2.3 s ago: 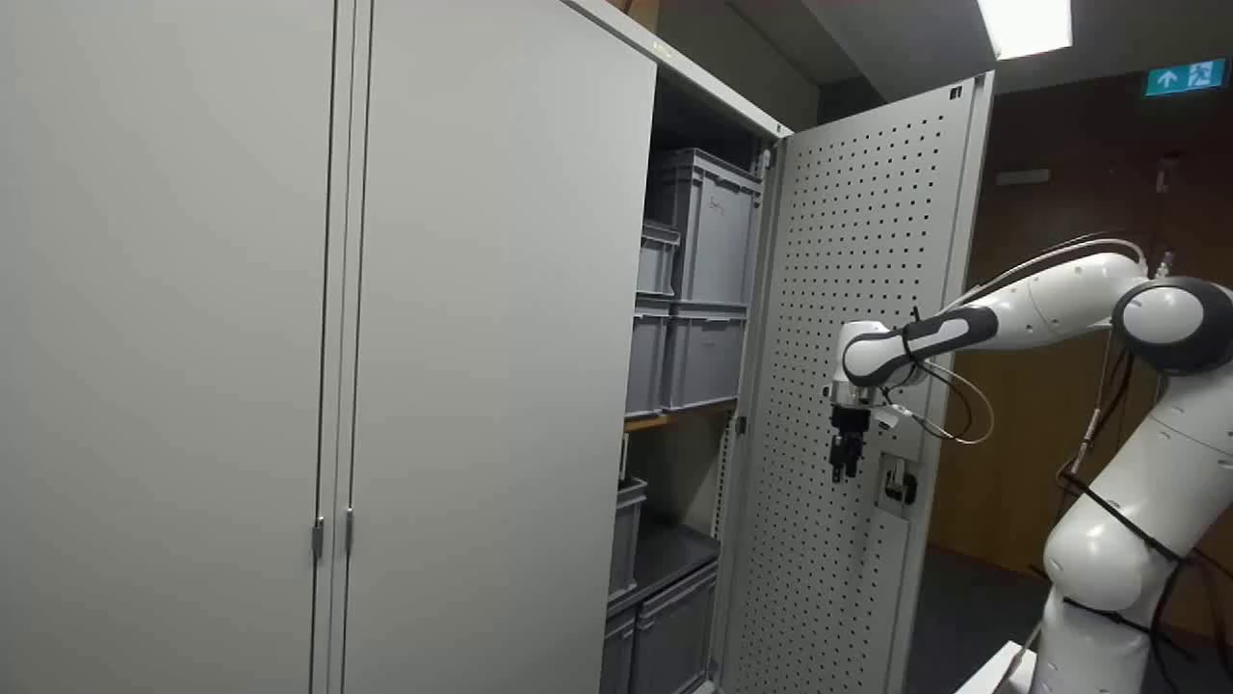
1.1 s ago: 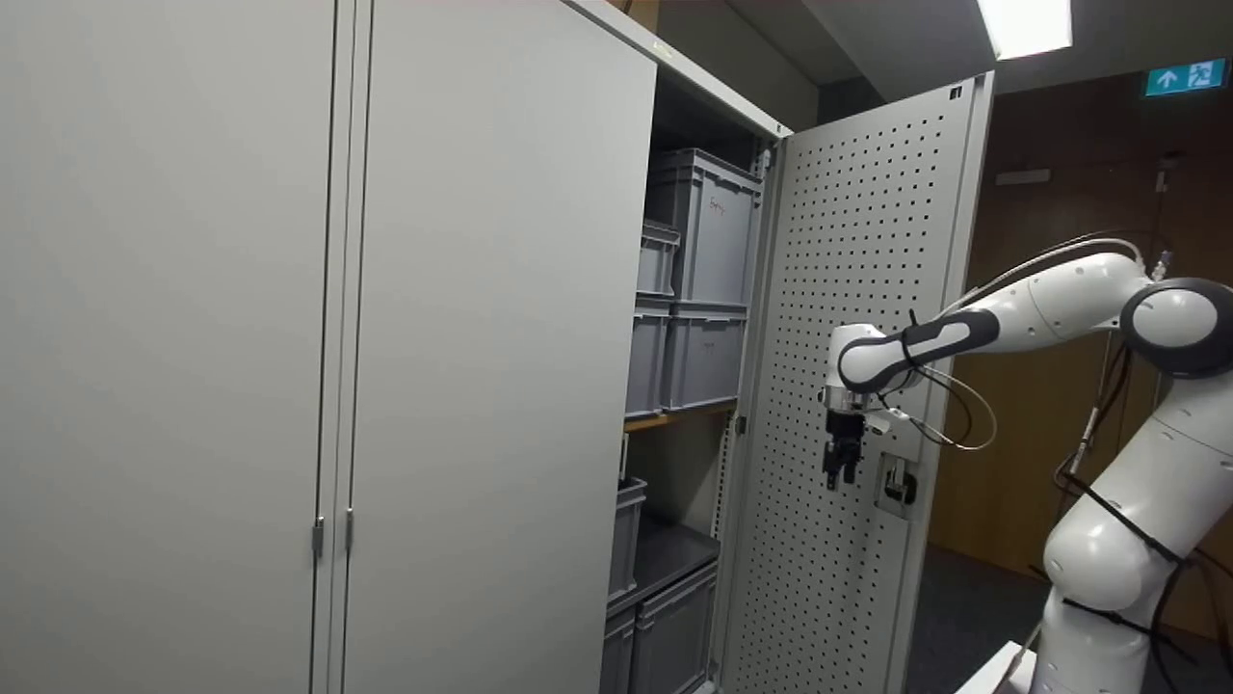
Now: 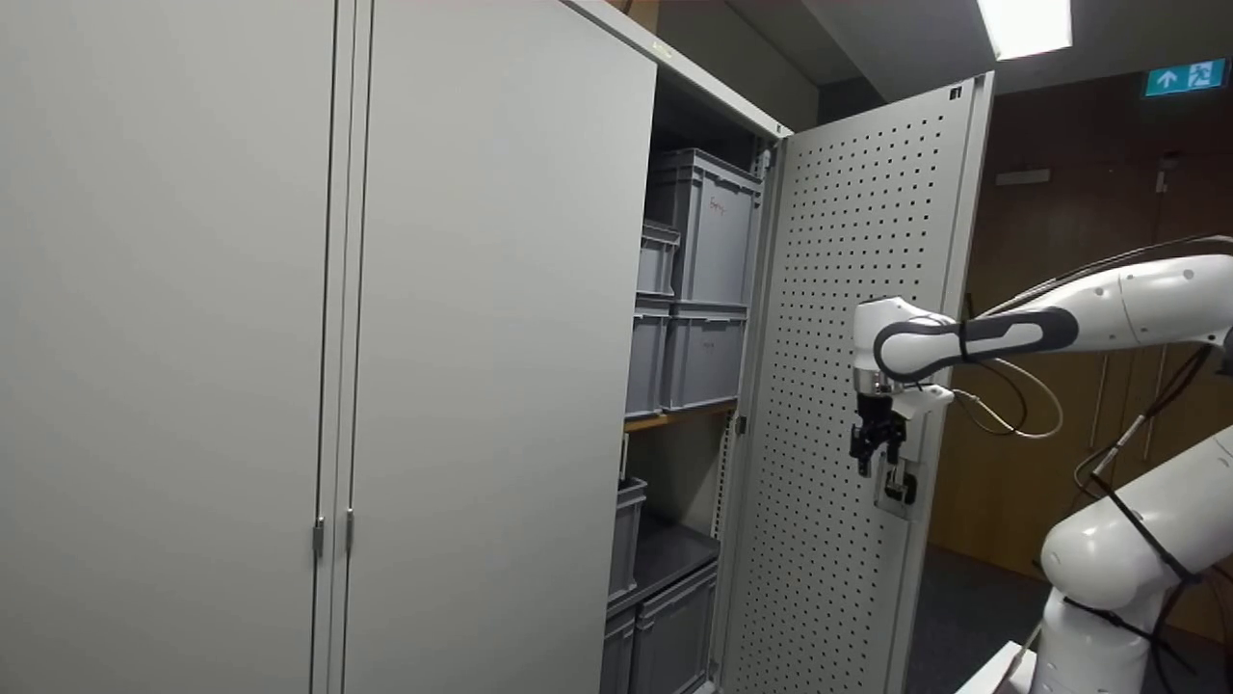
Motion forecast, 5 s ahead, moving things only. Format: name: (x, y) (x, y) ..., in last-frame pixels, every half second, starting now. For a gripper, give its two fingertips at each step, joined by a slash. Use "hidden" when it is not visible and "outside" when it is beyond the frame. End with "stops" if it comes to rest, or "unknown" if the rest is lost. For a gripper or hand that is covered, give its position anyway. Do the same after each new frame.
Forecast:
gripper: (890, 464)/(864, 476) (921, 448)/(892, 459) (957, 437)/(923, 446) (970, 434)/(937, 444) (973, 444)/(944, 455) (977, 439)/(947, 451) (982, 430)/(950, 441) (983, 420)/(951, 431) (973, 414)/(944, 427) (963, 410)/(936, 424) (949, 407)/(924, 420)

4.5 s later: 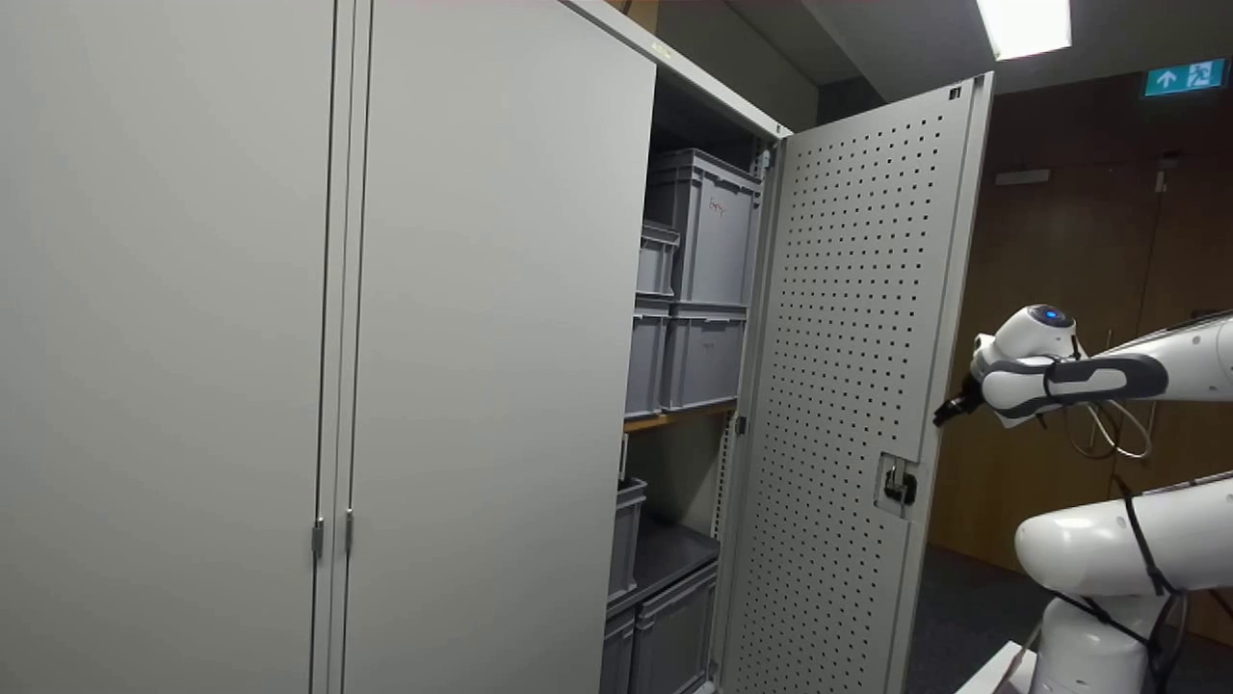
gray metal cabinet door: (840, 434) (840, 434) (840, 434) (839, 434) (836, 434) (832, 434) (828, 435) (823, 436) (814, 437) (806, 438) (799, 439)
gripper: (964, 410)/(937, 424) (950, 407)/(925, 421) (944, 408)/(921, 420) (936, 408)/(915, 420) (929, 408)/(909, 420) (925, 408)/(906, 420) (915, 405)/(898, 417) (900, 396)/(885, 410) (884, 392)/(871, 407) (867, 388)/(858, 404) (856, 387)/(848, 404)

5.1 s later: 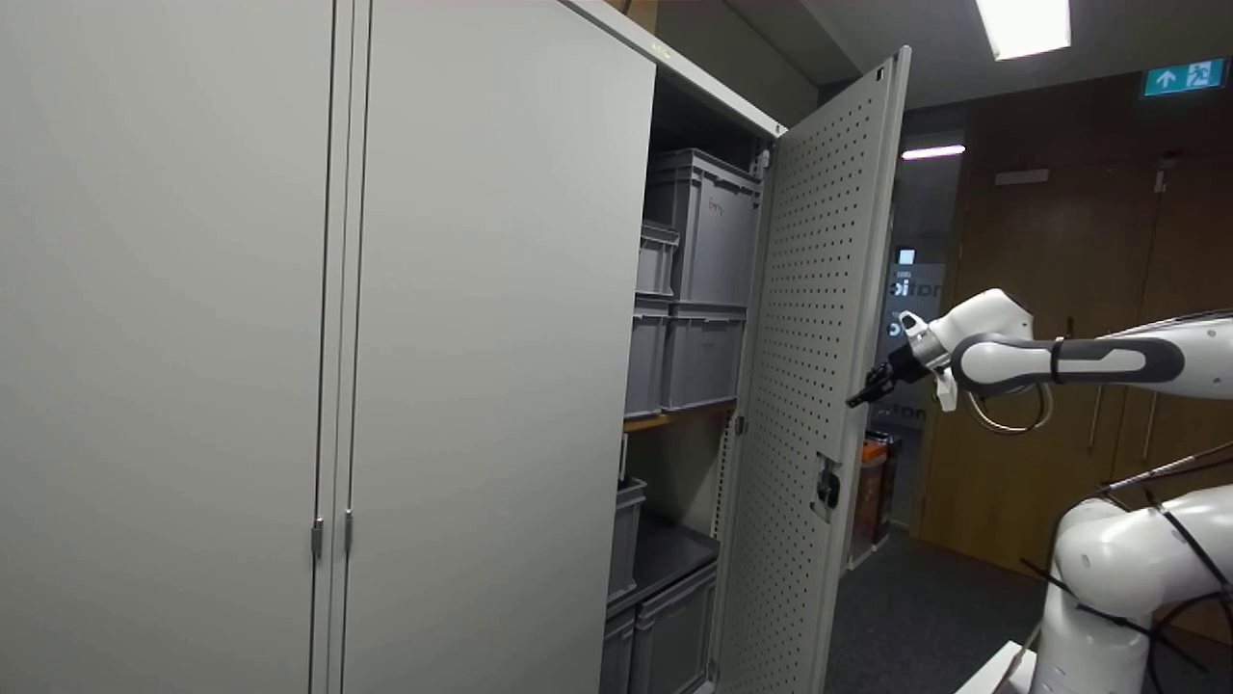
gray metal cabinet door: (798, 440) (790, 440) (782, 441) (774, 441) (767, 441) (760, 441) (752, 441) (746, 441) (739, 441) (732, 441) (728, 440)
gripper: (854, 386)/(847, 403) (843, 384)/(838, 402) (827, 381)/(824, 399) (811, 376)/(809, 395) (800, 371)/(799, 390) (789, 366)/(788, 385) (778, 363)/(777, 381) (764, 361)/(764, 379) (751, 361)/(751, 378) (739, 366)/(740, 382) (728, 367)/(728, 383)

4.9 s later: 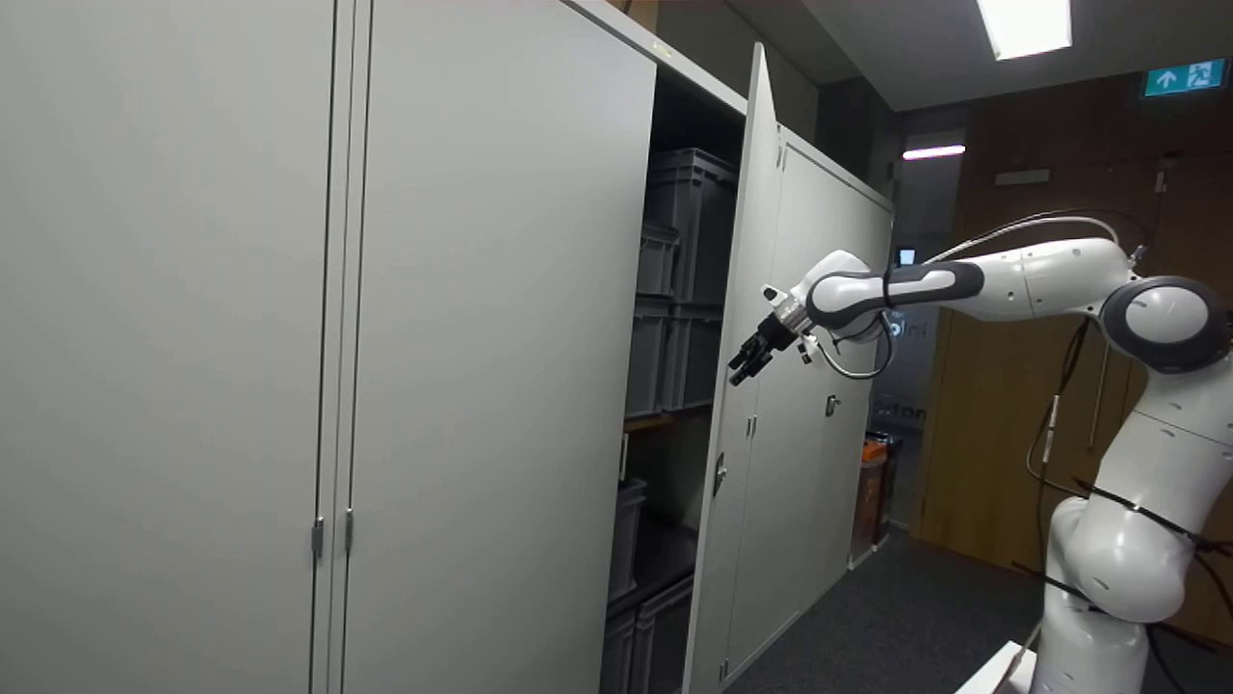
gripper: (730, 367)/(731, 382) (723, 367)/(724, 382) (719, 367)/(719, 383) (724, 375)/(726, 390) (745, 390)/(747, 405) (774, 396)/(777, 409) (796, 392)/(795, 402) (797, 389)/(795, 399) (797, 391)/(795, 401) (794, 391)/(789, 401) (781, 386)/(774, 397)

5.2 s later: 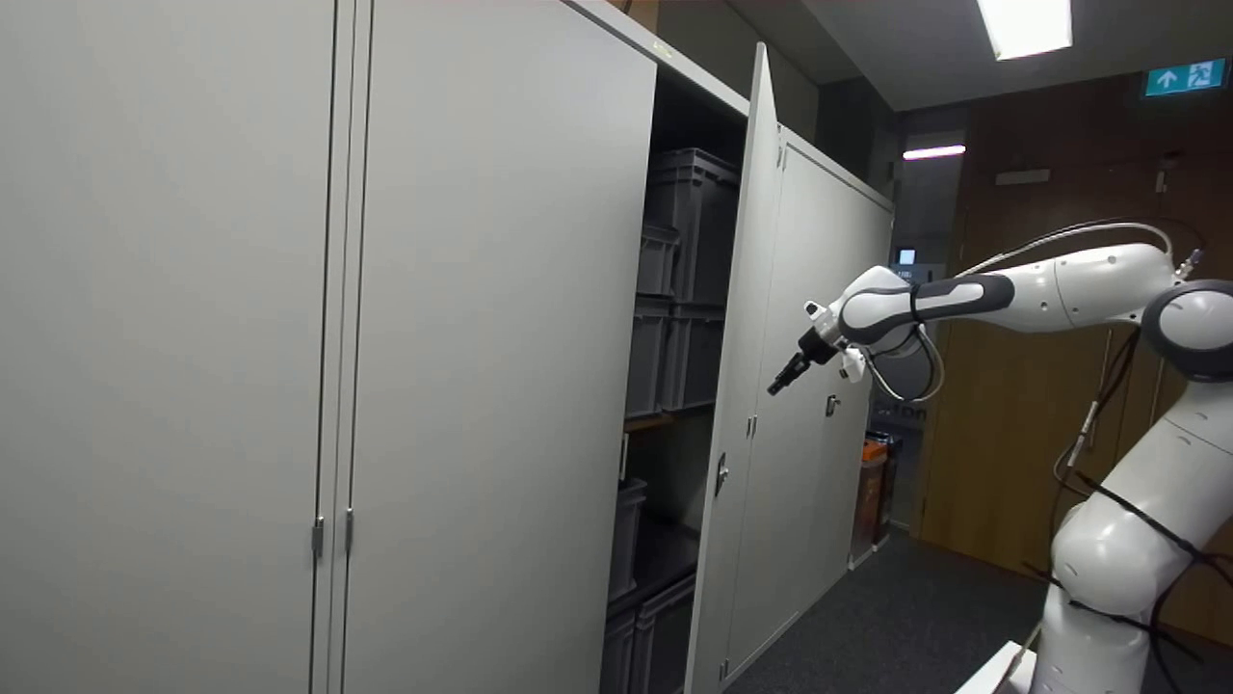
gripper: (777, 382)/(769, 393) (767, 363)/(758, 374) (756, 352)/(747, 362) (749, 349)/(739, 358) (741, 349)/(732, 359) (735, 348)/(726, 358) (729, 347)/(719, 356) (723, 345)/(713, 354) (715, 341)/(705, 351) (708, 339)/(697, 349) (701, 339)/(690, 349)

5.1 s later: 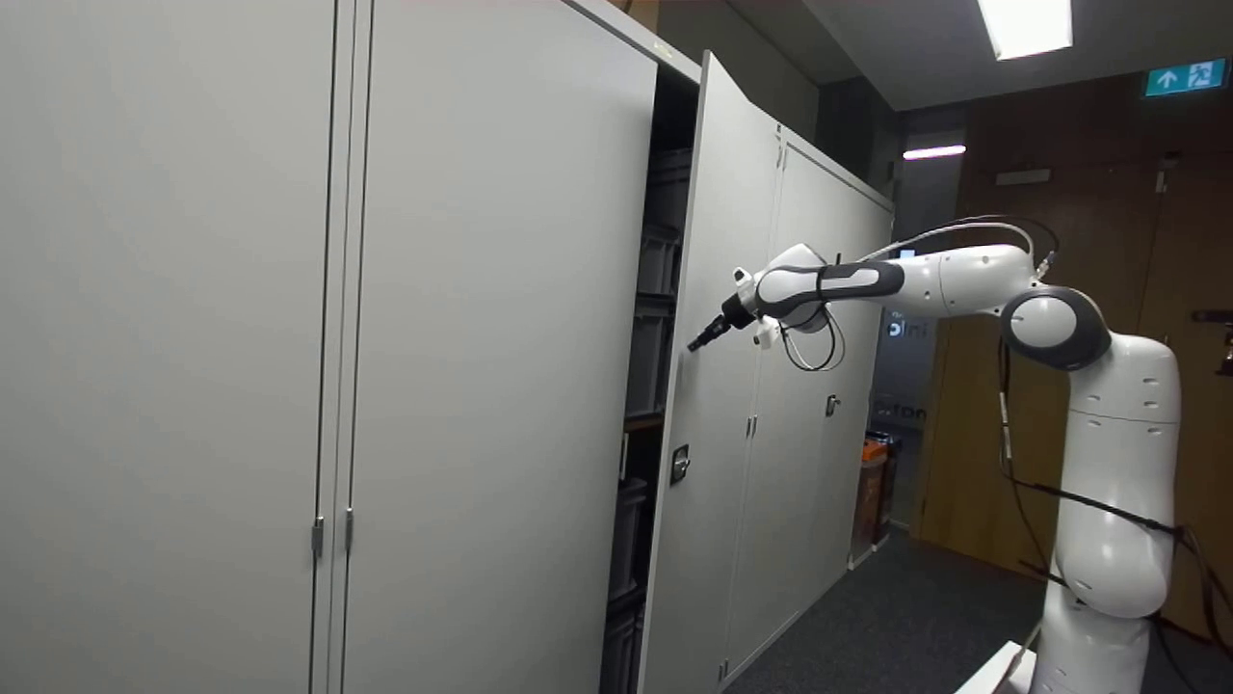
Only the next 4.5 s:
gripper: (700, 339)/(689, 349) (695, 340)/(684, 351) (690, 341)/(679, 352) (687, 341)/(676, 352) (681, 343)/(671, 355) (677, 346)/(667, 359) (675, 351)/(665, 364) (675, 352)/(666, 364) stops

